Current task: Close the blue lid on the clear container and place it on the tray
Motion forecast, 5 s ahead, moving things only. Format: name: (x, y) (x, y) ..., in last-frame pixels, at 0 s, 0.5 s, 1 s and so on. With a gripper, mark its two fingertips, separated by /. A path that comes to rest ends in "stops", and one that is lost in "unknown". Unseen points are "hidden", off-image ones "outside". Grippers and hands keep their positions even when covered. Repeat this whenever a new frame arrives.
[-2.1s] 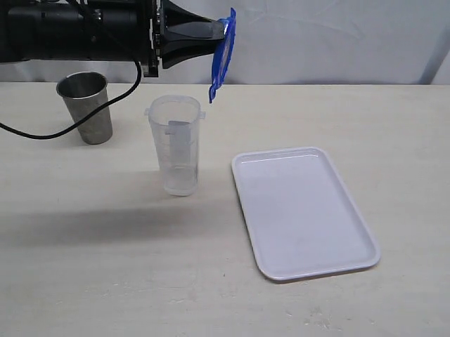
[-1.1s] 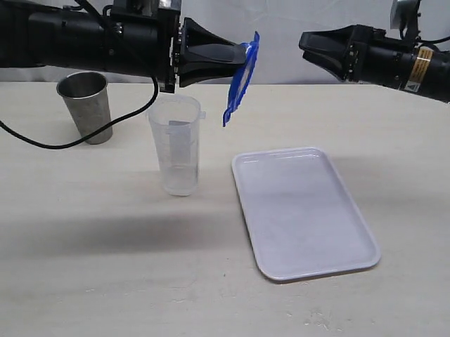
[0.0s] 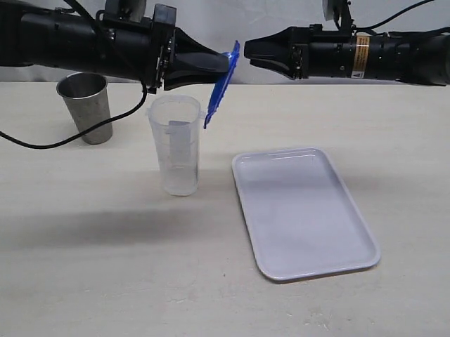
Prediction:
blue lid: (222, 84) (223, 90) (219, 87) (223, 96) (217, 101) (212, 98) (205, 96) (203, 165) (198, 256) (186, 279) (186, 279)
left gripper: (229, 60)/(226, 73) (233, 67)/(229, 79) (229, 62)/(226, 74) (232, 69)/(229, 83) (228, 76)/(226, 88) (222, 73)/(219, 85) (212, 70)/(210, 83) (211, 70)/(207, 84) (212, 70)/(207, 86) (179, 185)/(169, 194) (155, 234)/(136, 260)
right gripper: (245, 48)/(250, 62) (249, 74)/(255, 86) (261, 80)/(267, 93) (262, 88)/(269, 100) (262, 95)/(268, 107) stops

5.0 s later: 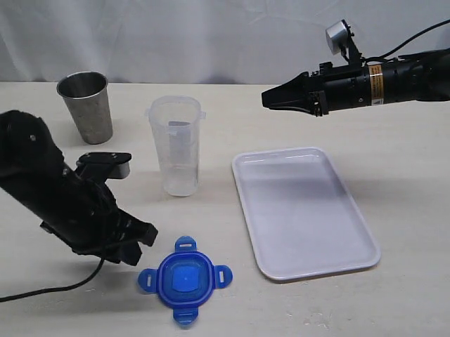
blue lid: (186, 279) (188, 279) (189, 279) (186, 297) (160, 273) (149, 268) (155, 278) (161, 283) (165, 288) (171, 293) (163, 280)
left gripper: (155, 234)/(136, 260) (168, 252)/(155, 286) (171, 250)/(162, 282) (169, 260)/(157, 289) (153, 243)/(144, 260) (142, 238)/(135, 247) (142, 249)/(135, 259) (149, 256)/(142, 266) (152, 261)/(144, 271) (156, 263)/(146, 274) (153, 252)/(142, 261)

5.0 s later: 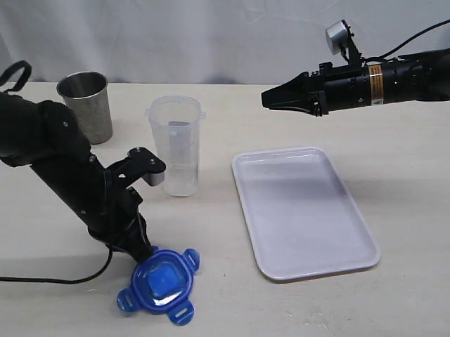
blue lid: (163, 280) (157, 275) (157, 275) (154, 270) (150, 265) (136, 241) (105, 189) (117, 88) (140, 38) (170, 59) (182, 70)
left gripper: (153, 252)/(142, 261) (147, 232)/(136, 249) (153, 248)/(139, 263) (153, 245)/(137, 260) (150, 236)/(133, 253) (137, 213)/(117, 235) (107, 166)/(82, 200) (111, 66)/(92, 90) (129, 17)/(115, 35) (159, 40)/(146, 56) (170, 51)/(158, 68)
right gripper: (262, 97)/(269, 108) (262, 97)/(269, 108) (262, 97)/(269, 108) (262, 97)/(269, 108) (262, 97)/(269, 108) (262, 97)/(269, 108) (262, 97)/(269, 108) (267, 95)/(271, 105) (274, 94)/(276, 103) (280, 93)/(281, 102) (280, 93)/(281, 102)

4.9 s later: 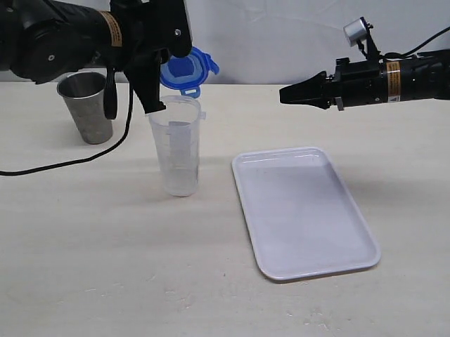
blue lid: (184, 68) (176, 77) (188, 76) (185, 77) (180, 74) (174, 71) (171, 69) (175, 70) (178, 71) stops
left gripper: (172, 49)/(159, 66) (165, 59)/(153, 75) (176, 60)/(163, 76) (174, 61)/(161, 77) (169, 59)/(156, 74) (164, 56)/(151, 72) (160, 54)/(148, 70) (165, 55)/(152, 70) (168, 57)/(155, 72) (168, 62)/(155, 76) (169, 67)/(156, 80)

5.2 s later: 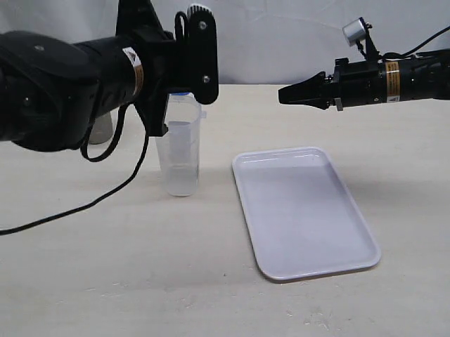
blue lid: (179, 74) (178, 82) (177, 90) (177, 94) (177, 99) (176, 103) stops
left gripper: (169, 69)/(156, 81) (168, 78)/(156, 90) (167, 87)/(156, 99) (168, 92)/(156, 104) (169, 100)/(157, 112) (168, 106)/(157, 118) (168, 110)/(156, 122) (167, 112)/(156, 125) (165, 104)/(159, 130) (163, 82)/(171, 142) (167, 85)/(162, 121)

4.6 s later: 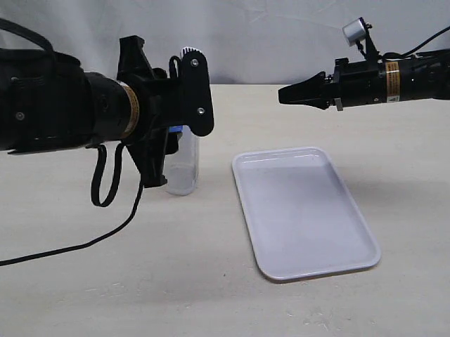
left gripper: (163, 77)/(173, 144) (167, 86)/(159, 116) outside outside outside (82, 114)/(77, 124) (114, 123)/(110, 133) (138, 126)/(134, 136) (141, 122)/(138, 132) (141, 124)/(138, 134) (143, 118)/(140, 129)
right gripper: (278, 93)/(281, 102) (278, 88)/(280, 97) (309, 45)/(310, 72) (303, 56)/(297, 78) (289, 65)/(290, 83) (285, 68)/(288, 84) (270, 70)/(277, 83) (244, 78)/(254, 90) (216, 89)/(226, 103) (211, 94)/(213, 114) (208, 103)/(210, 123)

